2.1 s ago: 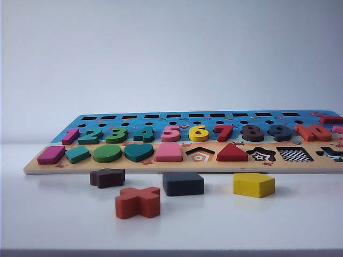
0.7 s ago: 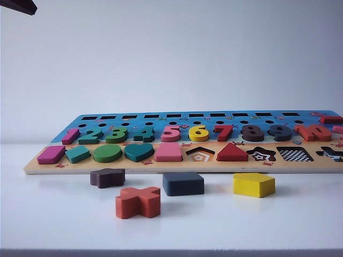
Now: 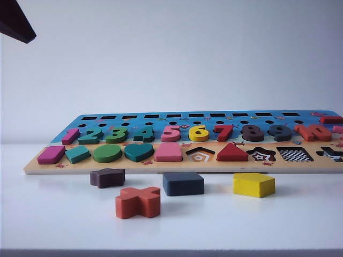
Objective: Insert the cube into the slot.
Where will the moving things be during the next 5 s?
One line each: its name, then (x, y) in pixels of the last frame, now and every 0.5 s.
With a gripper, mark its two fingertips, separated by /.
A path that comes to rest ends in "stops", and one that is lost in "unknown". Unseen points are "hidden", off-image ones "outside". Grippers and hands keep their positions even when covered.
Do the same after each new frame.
dark blue square block: (183, 184) (183, 184) (183, 184) (183, 184) (183, 184) (183, 184) (183, 184) (183, 184) (183, 184) (182, 184) (183, 152)
robot's left gripper: (34, 41)/(34, 41) (31, 49)/(31, 49) (37, 46)/(37, 46) (39, 45)/(39, 45) (36, 48)/(36, 48) (47, 40)/(47, 40) stops
robot's right gripper: outside outside outside/(236, 35) (203, 77)/(189, 83) (175, 144)/(169, 134) (183, 176)/(175, 159) (193, 192)/(184, 173) (190, 193)/(181, 174) (186, 201)/(179, 185) (184, 199)/(179, 185) (186, 186)/(184, 176)

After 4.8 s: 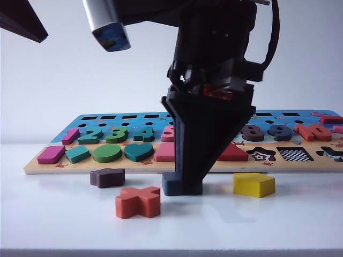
dark blue square block: (182, 184) (185, 106) (246, 41) (286, 54) (298, 91) (292, 97) (304, 128) (301, 141) (298, 148) stops
robot's right gripper: (184, 197)/(179, 185) (180, 120)/(189, 117) (227, 23)/(247, 31) (276, 45)/(299, 52) (285, 84)/(310, 92) (282, 88)/(305, 95) (297, 114)/(323, 121) (292, 143)/(318, 149) (287, 142)/(312, 147) (283, 145)/(308, 149) (285, 145)/(310, 149)

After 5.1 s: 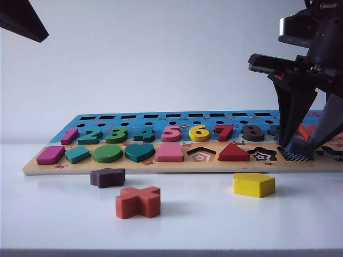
robot's left gripper: (47, 40)/(47, 40) (47, 40)/(47, 40) (47, 40)/(47, 40) (48, 40)/(48, 40) (48, 40)/(48, 40) (48, 40)/(48, 40) (48, 40)/(48, 40) (48, 40)/(48, 40) (48, 40)/(48, 40) (40, 29)/(40, 29) outside
robot's right gripper: (285, 145)/(310, 149) (284, 145)/(310, 149) (276, 137)/(307, 143) (271, 123)/(272, 123) (273, 141)/(274, 142) (279, 141)/(280, 141) (240, 50)/(241, 51) outside outside outside outside

